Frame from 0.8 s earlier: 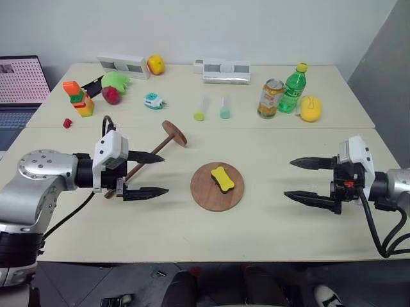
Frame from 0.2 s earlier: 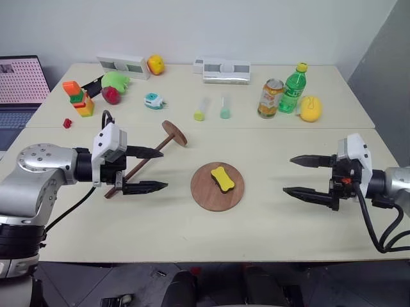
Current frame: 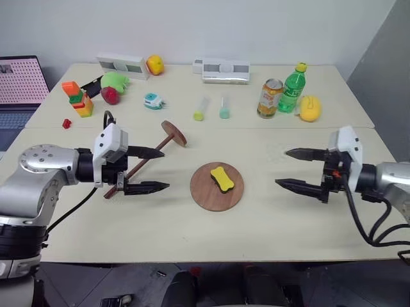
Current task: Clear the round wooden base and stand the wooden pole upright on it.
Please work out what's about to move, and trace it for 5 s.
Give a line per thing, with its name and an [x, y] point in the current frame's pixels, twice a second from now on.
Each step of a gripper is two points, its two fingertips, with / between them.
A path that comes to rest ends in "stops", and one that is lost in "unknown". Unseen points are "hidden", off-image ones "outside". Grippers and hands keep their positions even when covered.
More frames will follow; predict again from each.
yellow and black sponge: [222, 179] [222, 179] [222, 176] [252, 151] [284, 137] [293, 137] hidden hidden hidden hidden [300, 138]
wooden pole with disc top: [152, 154] [152, 154] [151, 154] [151, 153] [146, 156] [143, 157] [143, 154] [142, 149] [140, 144] [192, 120] [227, 118]
left gripper: [165, 155]/[170, 185] [172, 159]/[173, 191] [176, 163]/[176, 195] [179, 162]/[179, 195] [184, 161]/[184, 193] [176, 160]/[176, 191] [162, 156]/[163, 181] [151, 151]/[150, 166] [140, 146]/[136, 152] [193, 131]/[193, 136] [229, 135]/[231, 140]
right gripper: [285, 153]/[275, 181] [247, 159]/[233, 182] [228, 165]/[216, 180] [255, 144]/[246, 155] [287, 129]/[277, 140] [285, 126]/[271, 143] [269, 130]/[255, 154] [254, 140]/[246, 169] [240, 151]/[236, 184] [244, 155]/[240, 187] [252, 161]/[247, 192]

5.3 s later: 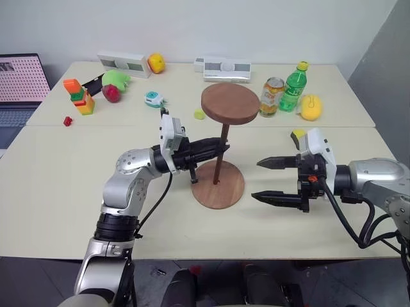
wooden pole with disc top: [226, 125] [229, 122] [232, 122] [230, 123] [228, 124] [223, 125] [220, 126] [218, 127] [214, 131] [218, 131] [218, 131]
left gripper: [227, 141]/[230, 146] [230, 137]/[232, 142] [231, 136]/[234, 141] [231, 138]/[234, 143] [231, 139]/[233, 145] [227, 140]/[230, 146] [225, 142]/[227, 148] [224, 143]/[226, 149] [221, 146]/[224, 152] [211, 148]/[215, 160] [197, 150]/[201, 171]

